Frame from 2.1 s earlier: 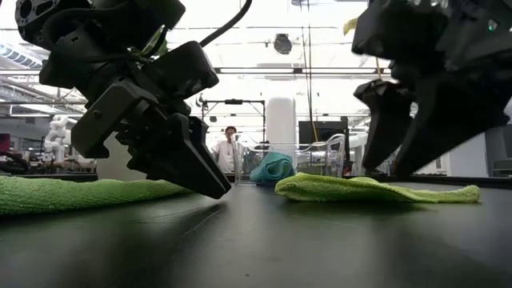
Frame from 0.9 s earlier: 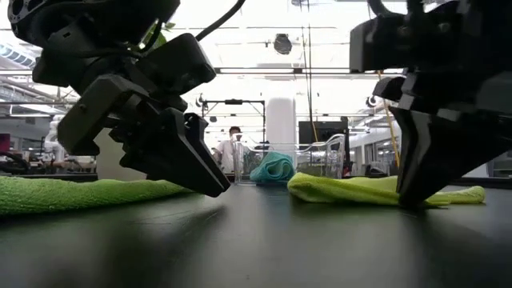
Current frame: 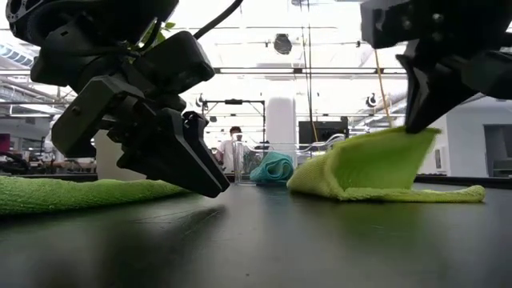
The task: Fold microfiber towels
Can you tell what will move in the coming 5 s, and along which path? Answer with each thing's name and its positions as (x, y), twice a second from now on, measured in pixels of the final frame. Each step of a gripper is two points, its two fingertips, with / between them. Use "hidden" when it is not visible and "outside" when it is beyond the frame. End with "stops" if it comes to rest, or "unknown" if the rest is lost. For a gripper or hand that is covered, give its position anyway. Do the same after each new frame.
lime yellow microfiber towel: (370, 170) (380, 170) (387, 182) (386, 186) (392, 184) (392, 185) (392, 185) (351, 187) (346, 189) (360, 189) (360, 189)
left gripper: (214, 196)/(227, 186) (216, 195)/(229, 184) (218, 194)/(230, 182) (221, 192)/(233, 182) (225, 187)/(237, 177) (256, 156)/(265, 148) (297, 119)/(301, 114) (295, 128)/(298, 123) (279, 169)/(286, 161) (272, 190)/(282, 180) (271, 190)/(282, 181)
right gripper: (414, 132)/(408, 127) (435, 128)/(430, 124) (458, 170)/(454, 164) (472, 194)/(462, 186) (456, 153)/(443, 143) (428, 141)/(418, 130) (427, 172)/(415, 163) (410, 185)/(393, 176) (399, 181)/(383, 173) (400, 175)/(385, 169) (398, 173)/(383, 168)

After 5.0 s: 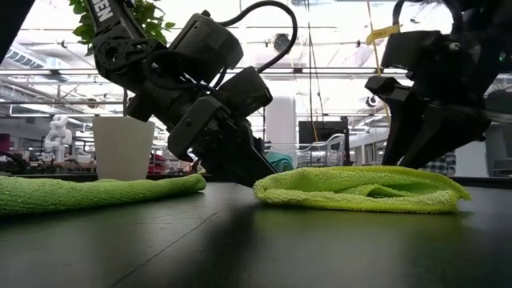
right gripper: (398, 173)/(383, 168) (404, 180)/(382, 175) (396, 178)/(375, 173) (386, 176)/(371, 172) (386, 177)/(370, 172) (386, 178)/(370, 173) (387, 177)/(376, 172) (385, 172)/(379, 168) (403, 181)/(396, 176) (412, 174)/(400, 167) (411, 158)/(397, 150)

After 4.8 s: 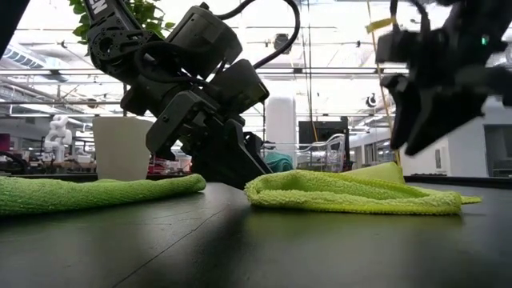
right gripper: (410, 154)/(394, 147) (414, 162)/(401, 155) (414, 177)/(404, 169) (406, 184)/(399, 176) (402, 184)/(394, 175) (399, 182)/(392, 174) (414, 188)/(406, 182) (413, 148)/(400, 146) (468, 194)/(444, 186) (469, 207)/(440, 194) (478, 206)/(449, 193)

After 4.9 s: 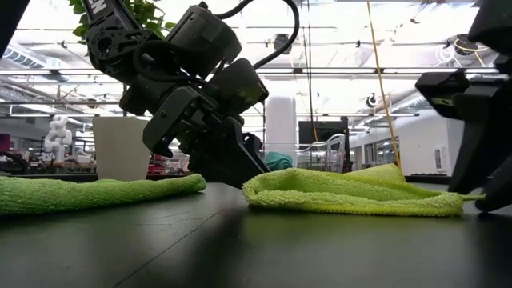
lime yellow microfiber towel: (354, 191) (354, 191) (354, 191) (353, 190) (362, 188) (359, 190) (358, 191) (355, 192) (350, 194) (346, 195) (334, 192)
right gripper: (480, 210)/(451, 197) (470, 194)/(442, 178) (490, 198)/(460, 185) (461, 210)/(436, 194) (480, 174)/(467, 162) (493, 150)/(480, 141) (466, 141)/(430, 132) (444, 162)/(391, 146) (441, 195)/(389, 168) (439, 229)/(386, 191) (399, 212)/(389, 189)

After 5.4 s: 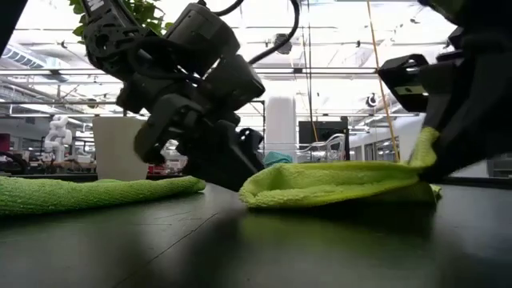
lime yellow microfiber towel: (346, 182) (330, 184) (332, 178) (334, 171) (338, 163) (347, 148) (345, 144) (335, 147) (326, 151) (328, 161) (338, 175)
left gripper: (254, 192)/(269, 179) (216, 202)/(244, 184) (221, 200)/(247, 181) (225, 199)/(250, 177) (230, 197)/(252, 174) (237, 192)/(249, 174) (243, 176)/(251, 162) (249, 151)/(255, 140) (255, 126)/(260, 119) (261, 125)/(265, 120) (268, 140)/(272, 135)
right gripper: (425, 178)/(417, 162) (424, 169)/(414, 157) (418, 155)/(410, 141) (413, 141)/(406, 125) (406, 122)/(401, 106) (394, 86)/(390, 71) (384, 82)/(381, 68) (375, 98)/(374, 86) (365, 115)/(367, 103) (370, 138)/(370, 128) (385, 166)/(381, 157)

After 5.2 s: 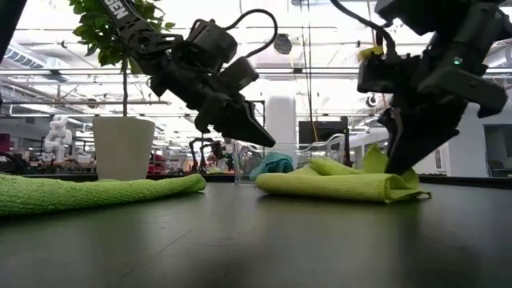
lime yellow microfiber towel: (342, 181) (347, 179) (346, 182) (351, 182) (362, 182) (370, 184) (368, 184) (361, 184) (361, 185) (364, 184) (367, 178)
left gripper: (270, 146)/(274, 142) (262, 150)/(271, 149) (282, 135)/(286, 130) (274, 172)/(280, 168) (277, 183)/(283, 179) (268, 190)/(281, 186) (267, 194)/(282, 188) (272, 196)/(284, 186) (269, 196)/(281, 182) (269, 184)/(278, 162) (253, 178)/(263, 155)
right gripper: (390, 177)/(386, 169) (386, 152)/(379, 138) (354, 116)/(342, 118) (372, 171)/(364, 168) (373, 164)/(360, 158) (420, 167)/(393, 157) (452, 189)/(418, 173) (427, 202)/(404, 185) (427, 201)/(416, 190) (440, 191)/(429, 179) (416, 157)/(408, 144)

